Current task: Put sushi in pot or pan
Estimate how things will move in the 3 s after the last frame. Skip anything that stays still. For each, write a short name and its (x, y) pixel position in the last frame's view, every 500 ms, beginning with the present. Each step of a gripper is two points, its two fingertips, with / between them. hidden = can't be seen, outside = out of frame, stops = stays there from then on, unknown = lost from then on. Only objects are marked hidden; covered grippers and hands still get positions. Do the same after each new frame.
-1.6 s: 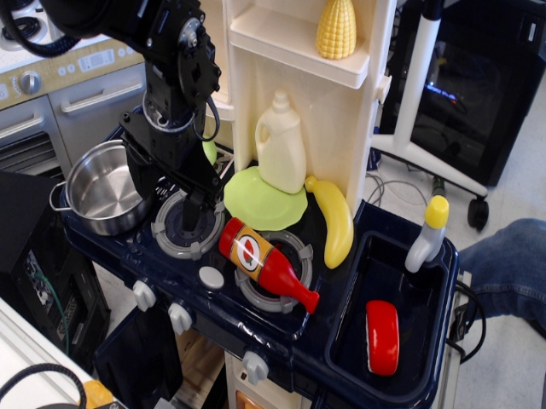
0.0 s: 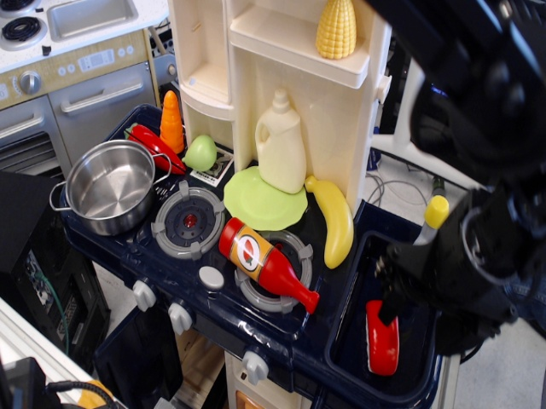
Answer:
red and white sushi: (382, 337) (382, 337) (382, 337) (379, 340) (336, 293) (234, 188) (166, 166)
black robot gripper: (385, 323)/(443, 354) (386, 337)/(441, 366) (371, 326)/(424, 358) (359, 321)/(406, 346) (318, 275)/(359, 293) (214, 174)/(255, 194) (148, 155)/(188, 175)

